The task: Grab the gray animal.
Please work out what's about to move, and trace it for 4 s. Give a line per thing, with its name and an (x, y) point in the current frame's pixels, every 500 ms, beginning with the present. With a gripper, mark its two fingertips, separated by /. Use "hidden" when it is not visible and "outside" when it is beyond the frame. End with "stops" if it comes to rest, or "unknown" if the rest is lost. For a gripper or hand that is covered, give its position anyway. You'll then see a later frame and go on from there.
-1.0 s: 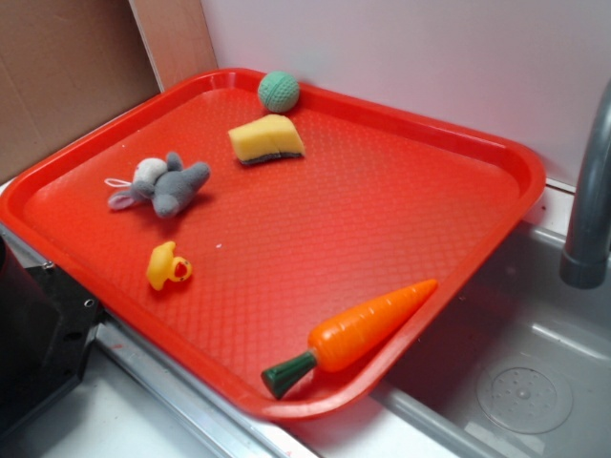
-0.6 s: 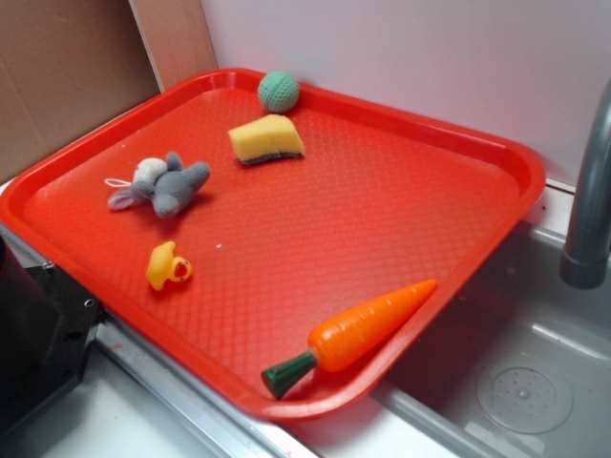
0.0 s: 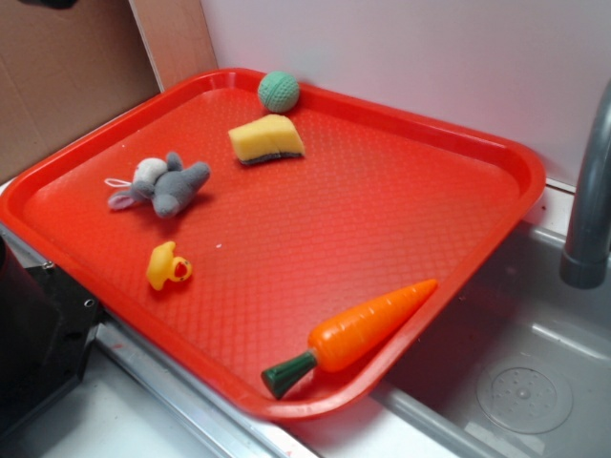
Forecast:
gray plush rabbit: (162, 186) (162, 186) (162, 186) (163, 186) (164, 188) (168, 182) (162, 135) (154, 72) (132, 11)
robot's right gripper: (17, 11)/(75, 22) (31, 44)/(116, 27) (85, 104)/(163, 70) (117, 163)/(181, 128) (138, 215)/(196, 182) (150, 228)/(197, 198) (145, 185)/(194, 166) (164, 106)/(219, 105) (150, 50)/(197, 58)

